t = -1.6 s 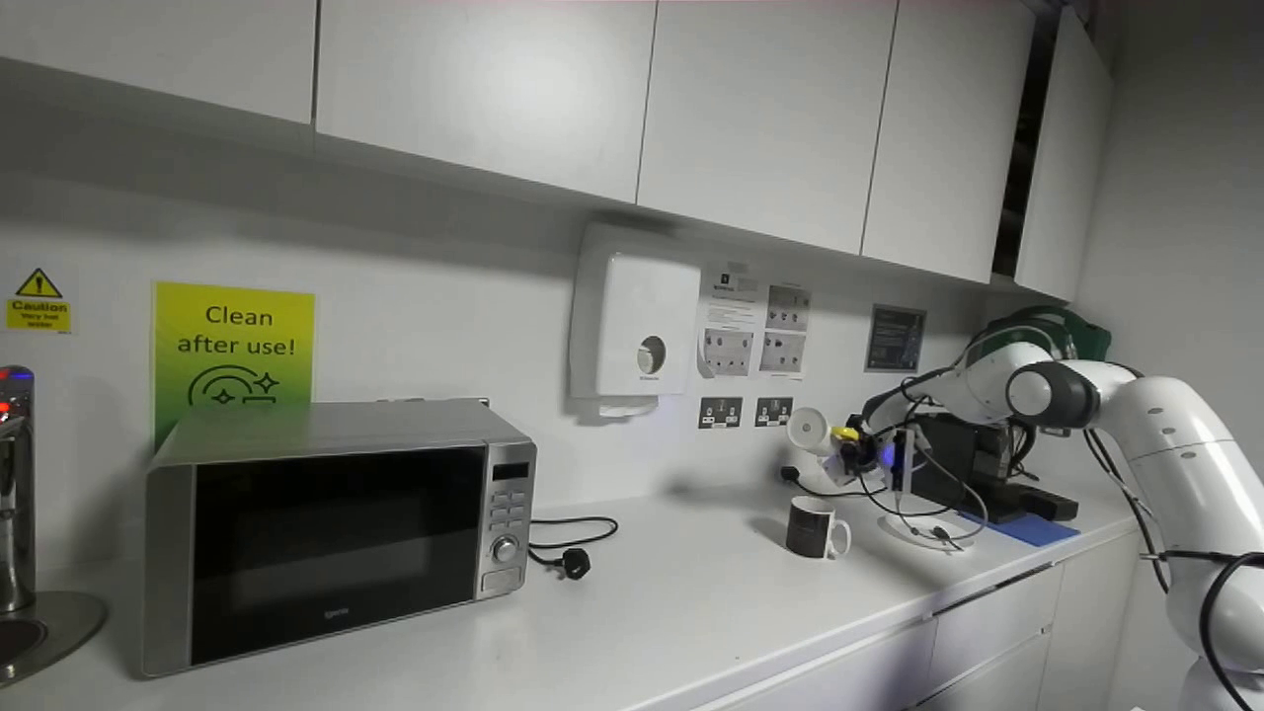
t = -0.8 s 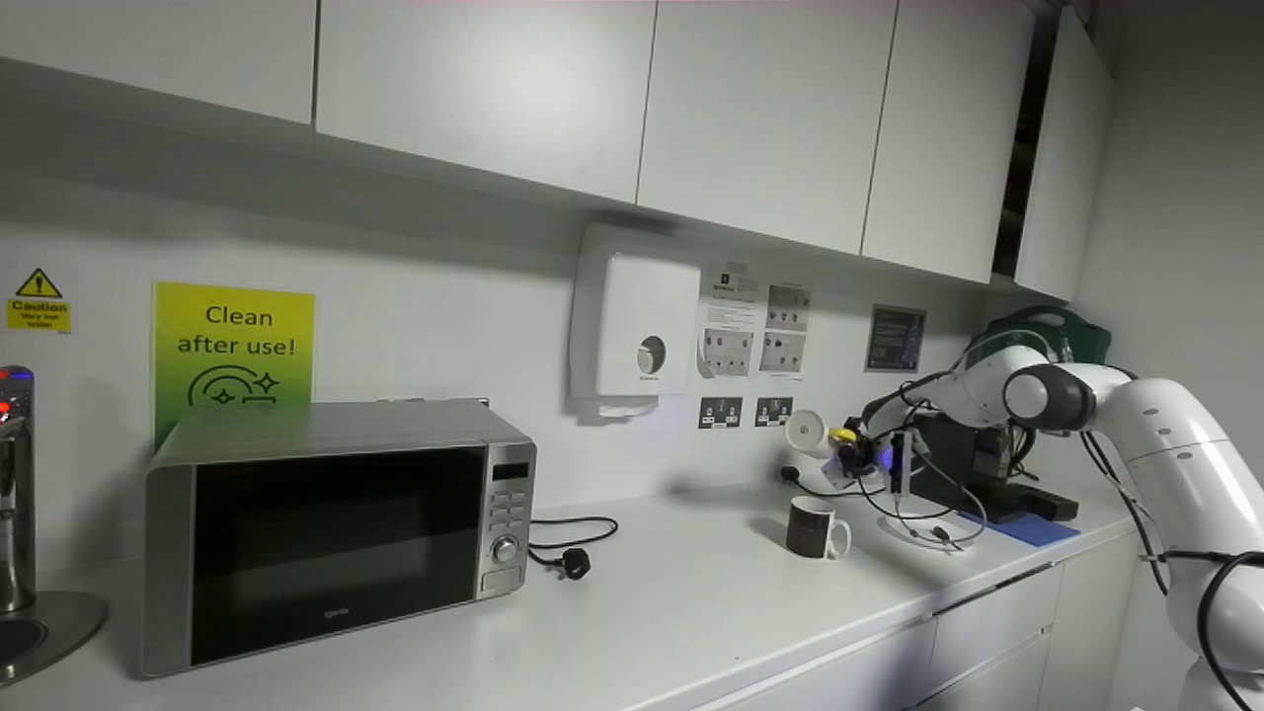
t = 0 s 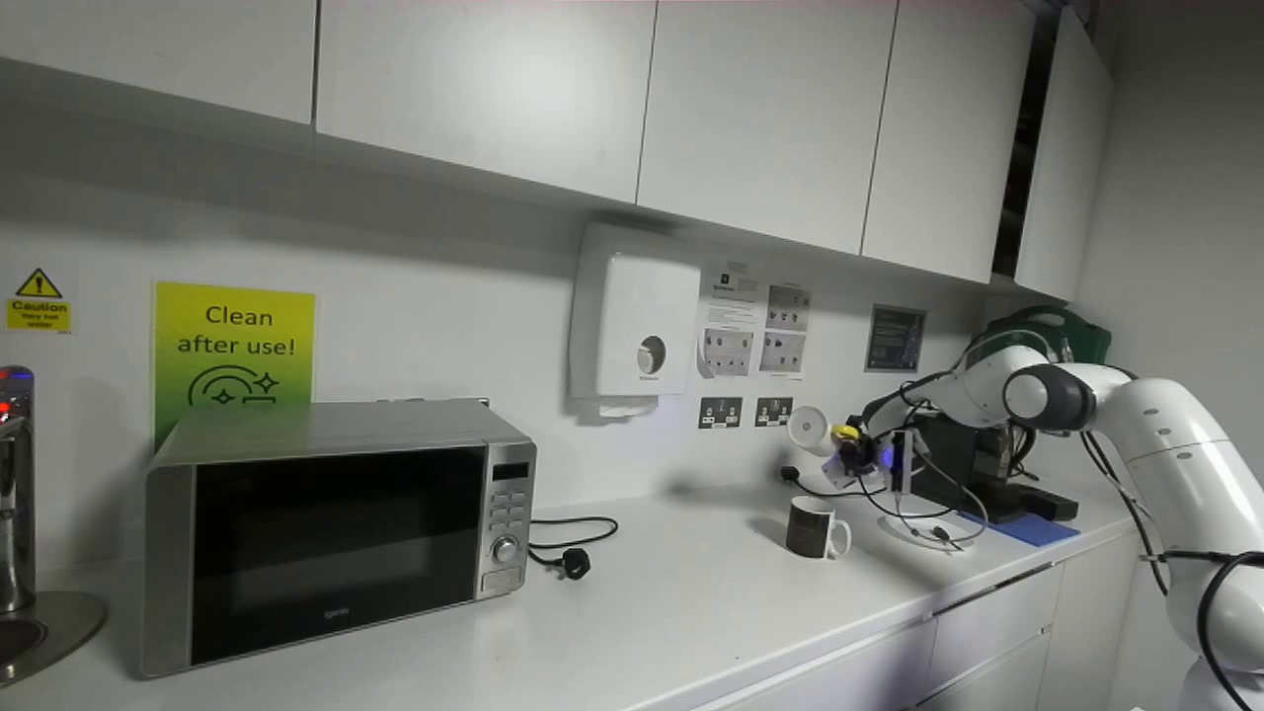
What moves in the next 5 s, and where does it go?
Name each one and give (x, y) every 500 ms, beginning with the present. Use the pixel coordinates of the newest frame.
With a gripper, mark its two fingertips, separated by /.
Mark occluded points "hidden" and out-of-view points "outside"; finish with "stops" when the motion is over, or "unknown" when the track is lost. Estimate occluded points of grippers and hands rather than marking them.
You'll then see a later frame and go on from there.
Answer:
white mug with yellow handle: (818, 440) (818, 438) (818, 433) (820, 432) (818, 431) (811, 434) (798, 441) (792, 450) (786, 460) (784, 473) (782, 485)
gripper: (846, 441)/(847, 433) (846, 439)/(846, 431) (846, 434)/(847, 426) (851, 434)/(851, 425) (851, 439)/(852, 430) (843, 443)/(844, 434) (830, 453)/(830, 445) (820, 463)/(820, 456) (816, 474)/(815, 468) (815, 483)/(814, 478) (815, 495)/(813, 492)

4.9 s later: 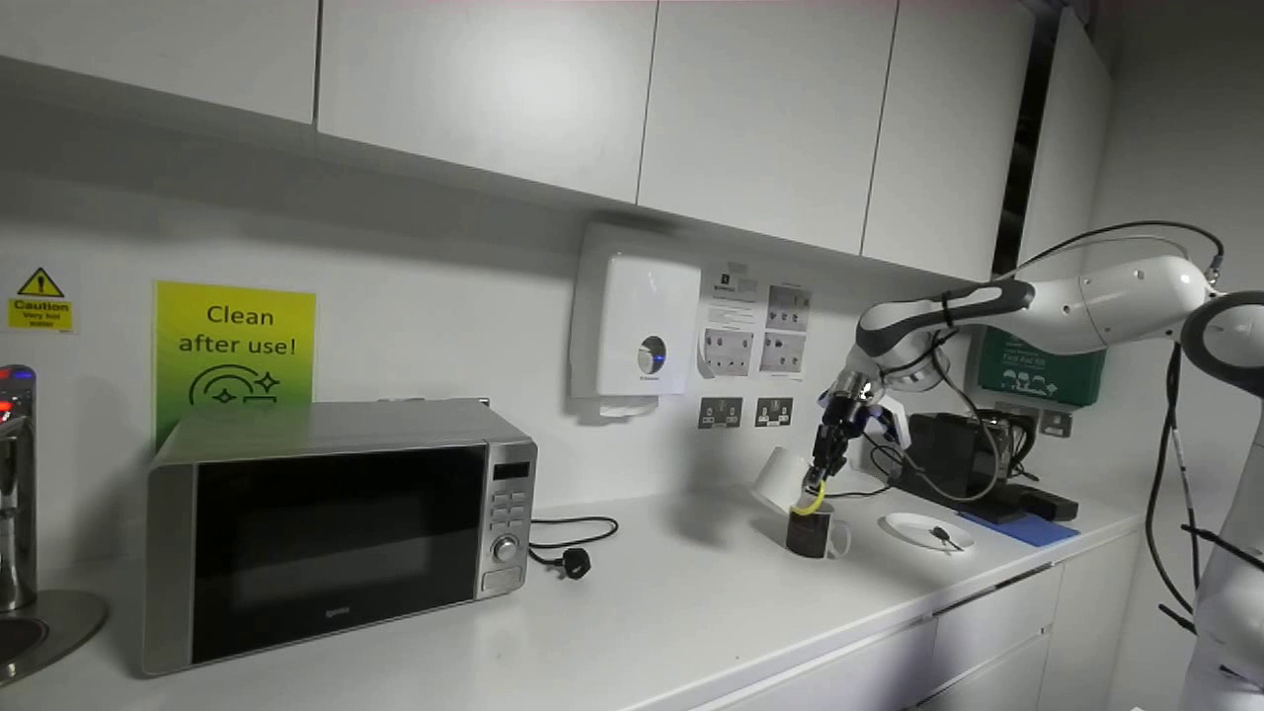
white mug with yellow handle: (782, 482) (780, 493) (779, 505) (778, 521) (776, 532) (771, 537) stops
gripper: (814, 491)/(811, 487) (824, 504)/(820, 502) (814, 510)/(811, 509) (808, 527)/(804, 527) (805, 535)/(802, 537) (799, 539)/(795, 541) (800, 544)/(796, 546) (799, 546)/(796, 548) (803, 539)/(790, 545) (806, 525)/(786, 535) (809, 509)/(787, 517)

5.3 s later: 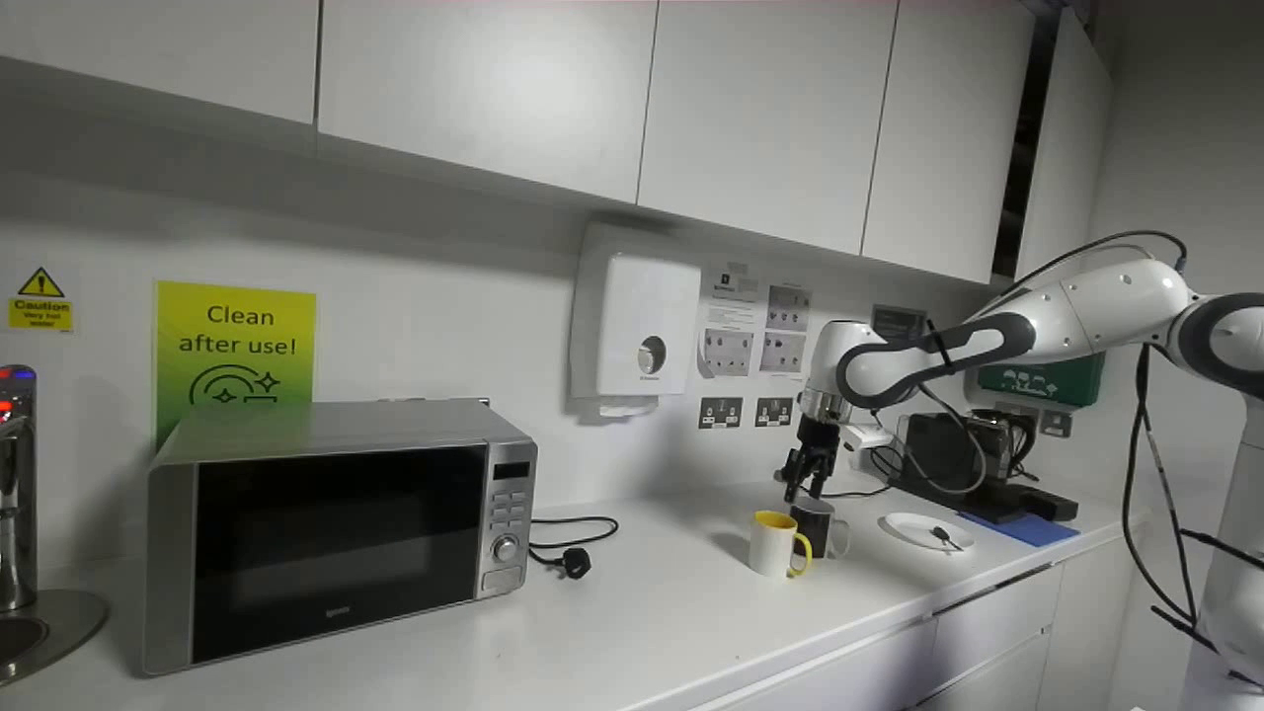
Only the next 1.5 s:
gripper: (812, 497)/(789, 504) (830, 480)/(804, 481) (858, 474)/(830, 471) (885, 476)/(859, 476)

